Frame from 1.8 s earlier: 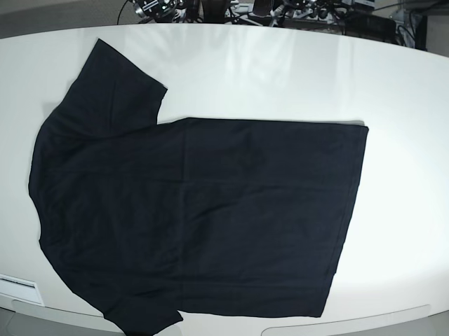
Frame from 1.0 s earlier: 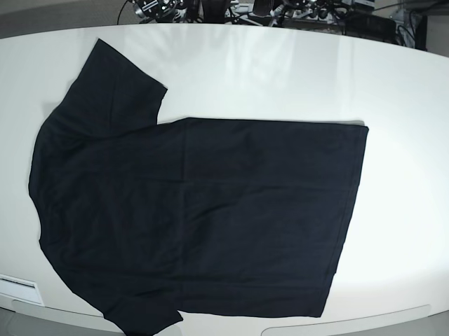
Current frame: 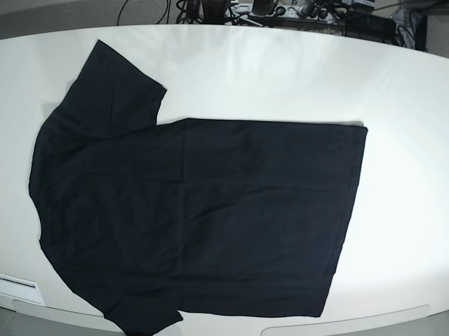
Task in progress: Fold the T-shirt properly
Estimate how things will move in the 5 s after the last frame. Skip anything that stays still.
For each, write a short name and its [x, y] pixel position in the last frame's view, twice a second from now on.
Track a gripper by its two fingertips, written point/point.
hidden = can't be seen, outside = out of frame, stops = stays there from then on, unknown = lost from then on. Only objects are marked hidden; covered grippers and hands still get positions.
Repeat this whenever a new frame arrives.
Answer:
black T-shirt: [184, 202] [184, 202] [184, 202] [184, 202] [184, 202] [183, 203] [184, 205] [189, 178] [179, 144] [177, 157] [175, 176]
robot's left gripper: outside [357, 32]/[356, 32] [357, 86]/[357, 85] [359, 111]/[356, 85] [336, 133]/[336, 108] [335, 122]/[335, 120] [338, 123]/[338, 122] [347, 93]/[348, 91] [350, 54]/[350, 53] [344, 98]/[344, 96] [336, 143]/[336, 142]
robot's right gripper: outside outside [142, 64]/[141, 65] [141, 68]/[139, 68] [141, 67]/[140, 68] [148, 52]/[131, 66] [110, 81]/[109, 83] [83, 47]/[82, 48] [75, 5]/[73, 6] [71, 71]/[69, 73] [88, 140]/[86, 141]

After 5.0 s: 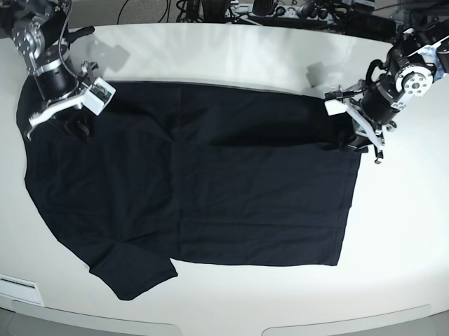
black T-shirt: [175, 176] [175, 180] [175, 182] [175, 182] [175, 182] [168, 181] [165, 180] [166, 180] [166, 181] [166, 183] [170, 188]
robot's left gripper: [336, 143]/[336, 142] [331, 163]/[330, 162] [323, 166]/[322, 163] [332, 181]/[332, 181] [323, 173]/[323, 173] [323, 174]/[323, 173] [323, 172]/[323, 171] [318, 166]/[318, 166] [272, 139]/[272, 138] [272, 137]/[272, 137] [280, 134]/[280, 134]
robot's right gripper: [88, 140]/[86, 141] [82, 166]/[81, 168] [88, 193]/[86, 195] [79, 189]/[66, 200] [84, 139]/[83, 139] [80, 110]/[79, 111] [55, 151]/[54, 151] [26, 207]/[26, 207] [76, 165]/[75, 166] [62, 175]/[61, 176] [67, 151]/[66, 152]

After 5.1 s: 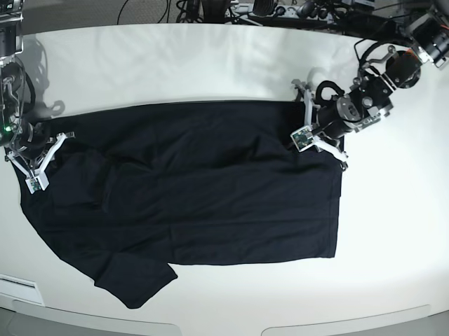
black T-shirt: [172, 189] [170, 175] [171, 146] [171, 130] [171, 124] stops
robot's left gripper: [283, 130]/[283, 129] [303, 107]/[303, 106] [311, 76]/[311, 76] [320, 60]/[320, 59] [314, 91]/[313, 90] [383, 228]/[383, 228] [349, 218]/[339, 223] [297, 208]/[296, 209] [298, 206]/[297, 206] stops
robot's right gripper: [66, 150]/[65, 151] [68, 122]/[67, 122] [66, 84]/[65, 84] [65, 67]/[64, 68] [49, 103]/[48, 103] [44, 114]/[43, 114] [45, 115]/[44, 115] [42, 136]/[41, 136] [49, 229]/[41, 230] [75, 220]/[68, 214] [93, 222]/[93, 221]

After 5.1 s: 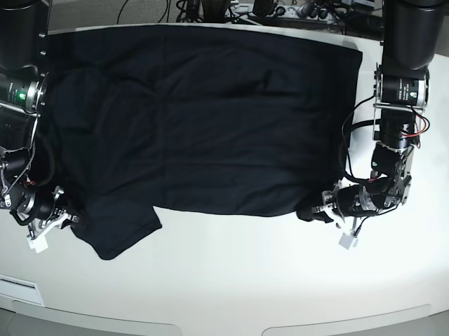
black T-shirt: [171, 125] [170, 127] [171, 119] [174, 116] [177, 110] [184, 102] [187, 99] stops
robot's left gripper: [297, 203]/[296, 204] [295, 209]/[294, 209] [289, 211]/[288, 211] [313, 218]/[312, 218] [317, 196]/[316, 195] [341, 160]/[341, 159] [332, 142]/[332, 141] [332, 142]/[332, 141] [331, 140]/[331, 139] stops
robot's right gripper: [88, 227]/[87, 227] [74, 232]/[73, 231] [68, 193]/[67, 193] [60, 182]/[60, 183] [61, 178]/[60, 179] [57, 175]/[56, 175] [98, 179]/[84, 187] [106, 191]/[91, 195] [98, 208]/[83, 211] [101, 194]/[83, 199] [102, 207]/[100, 207]

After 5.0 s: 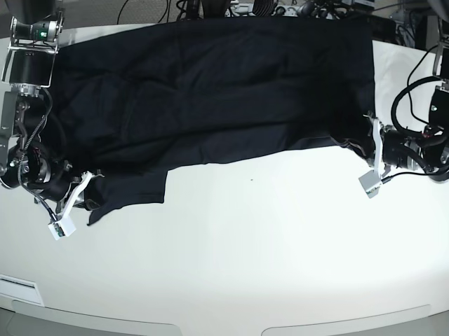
black T-shirt: [187, 99] [191, 102] [201, 121] [202, 129] [201, 136] [201, 122] [201, 112] [202, 109] [202, 108] [202, 104] [201, 102]
robot's left gripper: [330, 137]/[330, 136] [337, 170]/[336, 169] [347, 214]/[346, 213] [334, 243]/[333, 243] [330, 226]/[330, 226] [349, 190]/[348, 189] [352, 176]/[351, 176] [360, 182]/[360, 181] [354, 163]/[354, 162] [360, 154]/[360, 153] [354, 109]/[353, 108]
robot's right gripper: [102, 207]/[100, 207] [97, 209]/[95, 211] [90, 227]/[88, 228] [84, 235]/[82, 236] [92, 225]/[91, 226] [95, 195]/[93, 196] [85, 171]/[83, 172] [86, 168]/[85, 169] [83, 171]/[81, 172] stops

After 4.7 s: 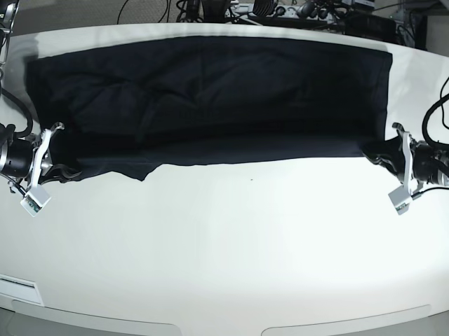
black T-shirt: [201, 103] [201, 102] [200, 101] [201, 102] [199, 104] [177, 120] [157, 119] stops
robot's left gripper: [363, 153]/[363, 152] [352, 92]/[349, 86] [351, 103]/[344, 89] [359, 143]/[350, 128] [348, 147]/[339, 132] [378, 187]/[365, 175] [374, 165]/[361, 154] [401, 151]/[387, 148] [364, 123]/[351, 123] [343, 124]/[329, 124] [311, 122]/[298, 123]
robot's right gripper: [83, 172]/[81, 173] [88, 168]/[80, 177] [99, 169]/[85, 183] [113, 134]/[113, 135] [119, 120]/[118, 120] [90, 135]/[89, 135] [60, 134]/[58, 133] [59, 153]/[49, 150] [67, 149]/[58, 147] stops

